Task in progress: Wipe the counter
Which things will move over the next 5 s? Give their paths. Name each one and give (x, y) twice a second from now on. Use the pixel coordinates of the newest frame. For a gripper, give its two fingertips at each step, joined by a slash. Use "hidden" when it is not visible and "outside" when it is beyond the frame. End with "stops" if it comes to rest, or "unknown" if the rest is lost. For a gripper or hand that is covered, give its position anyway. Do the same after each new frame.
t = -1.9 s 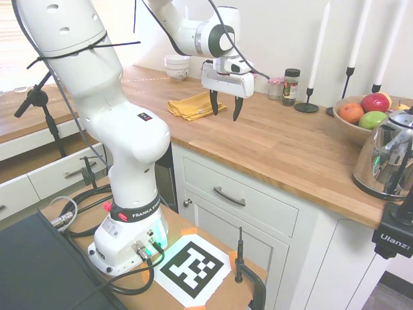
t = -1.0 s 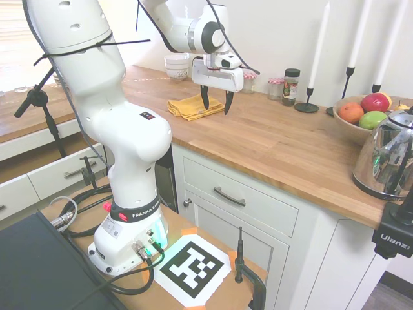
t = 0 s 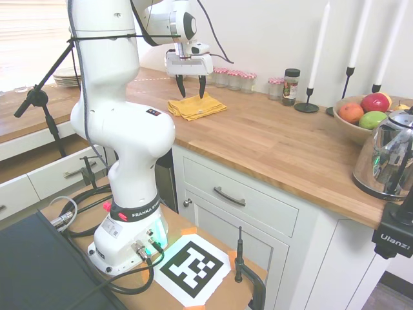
gripper: (202, 95)/(186, 94) (204, 96)/(189, 95) (207, 99)/(192, 98) (209, 101)/(194, 100) (208, 102)/(197, 101) (207, 104)/(202, 104) (205, 101)/(204, 101) (205, 99)/(205, 99) (205, 99)/(204, 99) (208, 100)/(201, 99) (212, 101)/(199, 100)

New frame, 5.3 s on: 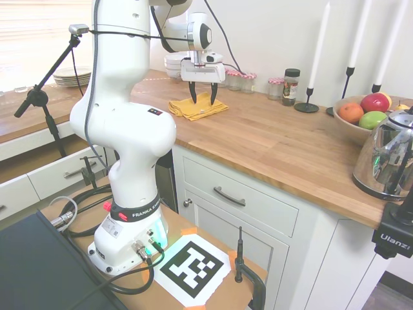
yellow cloth: (198, 107) (198, 107) (198, 107) (198, 107) (199, 107) (200, 107) (200, 107) (201, 107) (216, 108) (236, 114) (260, 121)
gripper: (212, 101)/(197, 100) (212, 105)/(196, 103) (211, 106)/(196, 105) (211, 106)/(196, 105) (211, 106)/(196, 105) (208, 106)/(199, 105) (205, 105)/(201, 105) (205, 105)/(205, 105) (220, 108)/(219, 108) (241, 114)/(241, 114) (265, 121)/(265, 121)

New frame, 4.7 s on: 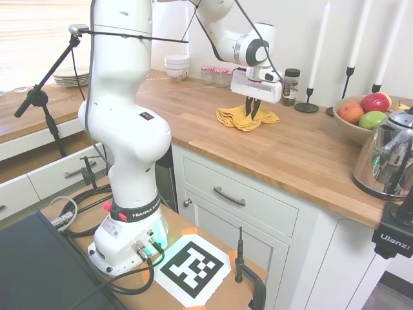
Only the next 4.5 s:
yellow cloth: (248, 118) (268, 124) (283, 130) (271, 126) (259, 122) (239, 116) (220, 112) (206, 109) (200, 107) (197, 107)
gripper: (252, 117)/(252, 117) (272, 124)/(271, 124) (286, 131)/(286, 131) (288, 131)/(287, 131) (266, 123)/(266, 122) (241, 115)/(241, 115) (222, 111)/(222, 111) (208, 108)/(208, 108) (202, 105)/(202, 105) (201, 103)/(198, 103)

